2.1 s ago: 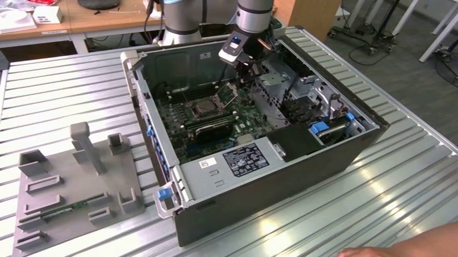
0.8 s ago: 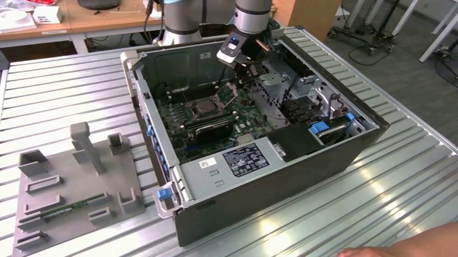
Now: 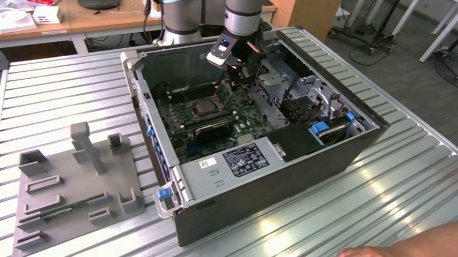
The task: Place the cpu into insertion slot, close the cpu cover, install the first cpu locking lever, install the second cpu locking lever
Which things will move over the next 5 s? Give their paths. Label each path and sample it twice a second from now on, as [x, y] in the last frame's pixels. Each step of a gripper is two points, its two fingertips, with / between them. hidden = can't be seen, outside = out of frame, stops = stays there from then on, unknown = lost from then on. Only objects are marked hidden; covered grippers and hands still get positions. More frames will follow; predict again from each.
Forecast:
metal CPU socket cover: [224, 94] [219, 94] [213, 98] [205, 106] stops
gripper: [234, 90]/[234, 90] [228, 92]/[228, 92] [221, 93]/[221, 93] [215, 95]/[215, 95] [210, 96]/[210, 96] [208, 96]/[208, 96] [205, 97]/[205, 97] stops

